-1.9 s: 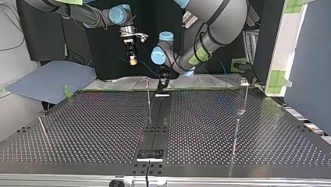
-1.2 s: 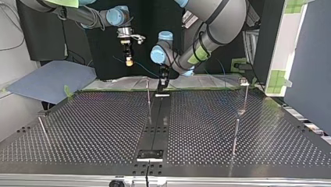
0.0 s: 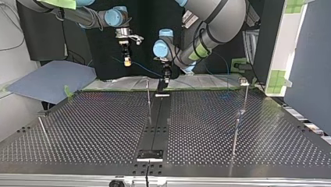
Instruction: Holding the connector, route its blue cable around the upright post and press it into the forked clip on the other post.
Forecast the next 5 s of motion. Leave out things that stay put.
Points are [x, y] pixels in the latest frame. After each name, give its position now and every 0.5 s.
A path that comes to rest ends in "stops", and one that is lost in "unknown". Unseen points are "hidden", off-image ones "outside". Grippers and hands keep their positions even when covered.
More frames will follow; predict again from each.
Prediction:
blue cable with connector: [185, 84] [185, 84] [185, 84] [185, 85] [184, 86] [184, 87] [184, 88] [183, 89] [182, 90] [181, 92] [181, 94]
robot's left gripper: [167, 81] [167, 81] [167, 82] [167, 84] [166, 86] [167, 86] [166, 87] [165, 90] [165, 92] [166, 95] [167, 97]
robot's right gripper: [128, 63] [128, 63] [128, 63] [128, 65] [127, 68] [127, 69] [127, 71] [123, 73] [121, 74] [121, 76] [122, 77]

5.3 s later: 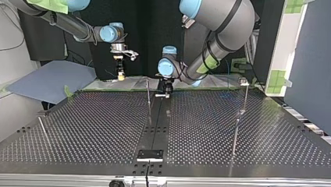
blue cable with connector: [181, 95] [181, 95] [181, 94] [181, 90] [181, 85] [182, 81] [181, 87] [181, 93] stops
robot's left gripper: [167, 97] [167, 96] [168, 91] [168, 87] [167, 82] [167, 78] [165, 78] [164, 74] [166, 74] [168, 77] [165, 77]

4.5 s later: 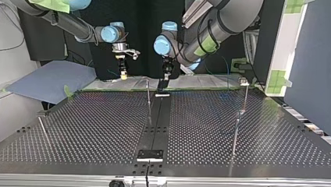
blue cable with connector: [181, 93] [181, 93] [181, 93] [181, 93] [181, 93] [181, 93] [181, 93] [182, 92] [184, 92] [185, 88] [186, 87]
robot's left gripper: [168, 77] [165, 77] [158, 76] [156, 75] [157, 74] [157, 75] [161, 70] [163, 70] [164, 69] [169, 67] [166, 70]
robot's right gripper: [125, 76] [125, 76] [125, 76] [125, 77] [125, 76] [125, 76] [123, 73] [126, 75] [131, 72] [132, 67] [132, 65]

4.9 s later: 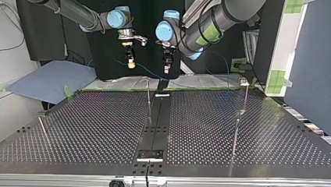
blue cable with connector: [186, 87] [186, 86] [187, 85] [188, 85] [188, 85] [188, 85] [188, 85] [187, 84] [186, 82] [185, 80] [183, 80]
robot's left gripper: [167, 70] [163, 69] [162, 69] [163, 72] [162, 76] [165, 78] [165, 78] [165, 79] [160, 75] [159, 75] [157, 76]
robot's right gripper: [132, 65] [133, 65] [135, 64] [136, 64] [137, 64] [137, 64] [137, 64] [137, 64] [133, 63] [130, 67] [127, 71]

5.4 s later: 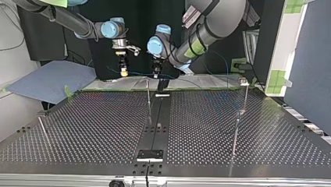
blue cable with connector: [183, 80] [182, 83] [181, 84] [180, 85] [179, 86] [179, 86] [178, 88] [178, 90] [178, 90] [178, 88] [177, 85]
robot's left gripper: [155, 77] [155, 81] [157, 82] [158, 82] [158, 83] [160, 84] [161, 89] [160, 91] [160, 90] [161, 86] [156, 85]
robot's right gripper: [125, 73] [124, 75] [123, 77] [122, 79] [121, 81] [118, 83] [117, 85] stops

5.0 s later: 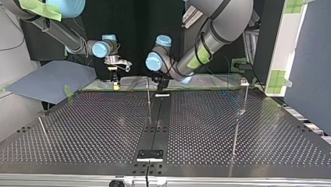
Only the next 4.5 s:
robot's left gripper: [156, 85] [154, 78] [152, 76] [150, 74] [148, 73] [155, 76] [168, 72] [181, 61] [187, 53] [189, 63]

